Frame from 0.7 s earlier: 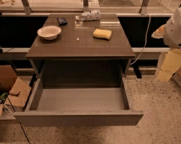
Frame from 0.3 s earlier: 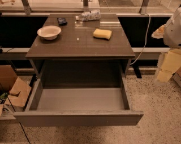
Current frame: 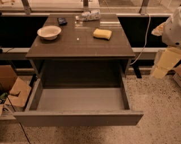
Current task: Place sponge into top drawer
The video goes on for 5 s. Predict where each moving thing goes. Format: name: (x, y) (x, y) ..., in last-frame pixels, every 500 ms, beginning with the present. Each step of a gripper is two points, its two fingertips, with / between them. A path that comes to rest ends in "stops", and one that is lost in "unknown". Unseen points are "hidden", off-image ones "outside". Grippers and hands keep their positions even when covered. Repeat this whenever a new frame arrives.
robot gripper: (154, 80)/(153, 72) (133, 64)/(133, 58) (122, 54)/(122, 50) (115, 48)/(116, 44) (108, 42)/(109, 38) (103, 41)/(104, 36) (96, 38)/(98, 33) (96, 38)/(98, 32) (96, 38)/(98, 32) (97, 39)/(100, 32) (99, 39)/(102, 32)

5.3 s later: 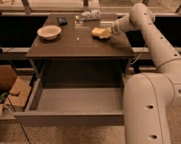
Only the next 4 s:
yellow sponge: (100, 33) (101, 31) (101, 32) (92, 46) (86, 68) (83, 86) (86, 91) (90, 93) (92, 93)
robot gripper: (100, 37)/(102, 31) (101, 36)/(103, 29) (102, 37)/(104, 29) (93, 53)/(96, 44) (87, 74)/(89, 65) (84, 91)/(87, 84) (87, 96)/(89, 89) (90, 97)/(92, 90) (92, 97)/(94, 90)

